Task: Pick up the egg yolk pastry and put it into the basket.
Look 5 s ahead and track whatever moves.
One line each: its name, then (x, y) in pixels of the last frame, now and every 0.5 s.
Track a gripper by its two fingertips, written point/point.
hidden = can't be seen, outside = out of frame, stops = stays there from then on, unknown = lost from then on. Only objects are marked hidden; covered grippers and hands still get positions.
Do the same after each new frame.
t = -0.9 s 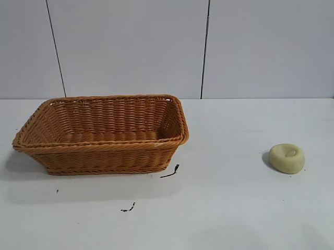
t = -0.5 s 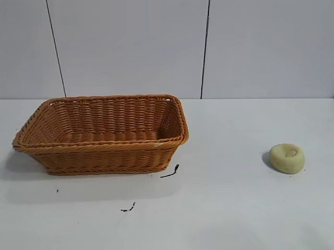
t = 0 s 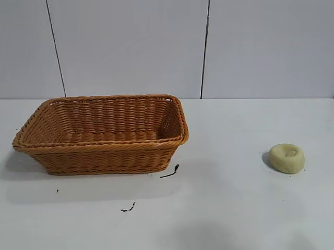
pale yellow egg yolk pastry: (287, 158) (287, 158) (287, 158) (287, 158) (289, 144) (295, 72) (247, 43) (142, 67) (110, 106) (112, 126) (112, 135)
black robot gripper: outside (299, 109)/(333, 106) (275, 128)/(323, 125) (264, 156)/(307, 153) (276, 146)/(300, 138) (286, 75)/(304, 64) (239, 45)/(256, 34) (135, 71)/(150, 58) (101, 96)/(121, 85) (96, 90)/(133, 80) (145, 69)/(186, 63)

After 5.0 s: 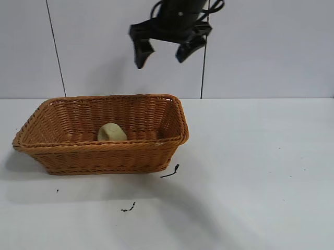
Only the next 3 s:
black robot gripper: (140, 68)/(181, 63) (206, 76)/(248, 73) (261, 75)/(306, 74) outside outside outside outside

